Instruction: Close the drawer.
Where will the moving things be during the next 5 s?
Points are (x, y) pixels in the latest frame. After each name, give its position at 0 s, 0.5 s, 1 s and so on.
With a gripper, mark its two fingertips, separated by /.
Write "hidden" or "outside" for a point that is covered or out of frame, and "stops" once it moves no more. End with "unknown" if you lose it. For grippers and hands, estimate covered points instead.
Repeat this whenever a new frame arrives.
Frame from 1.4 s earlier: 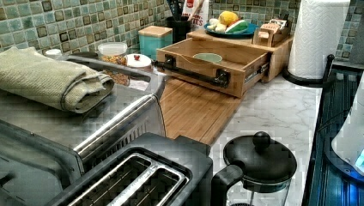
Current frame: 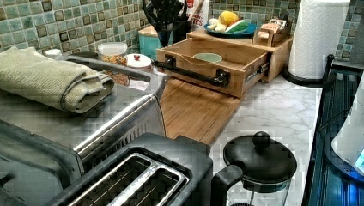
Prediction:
wooden drawer with black handle: (212, 66) (212, 66) (212, 66) (212, 66) (212, 66) (214, 65) (220, 61) (231, 55) (236, 53) stops
black robot gripper: (163, 47)/(166, 47) (166, 62)/(169, 62) (169, 77)/(173, 77) (172, 89)/(176, 89) (175, 85)/(179, 86) (180, 81)/(183, 82) (189, 76)/(192, 76) (202, 69)/(205, 70) (210, 64)/(213, 65) (213, 63)/(216, 63) (213, 63)/(216, 63)

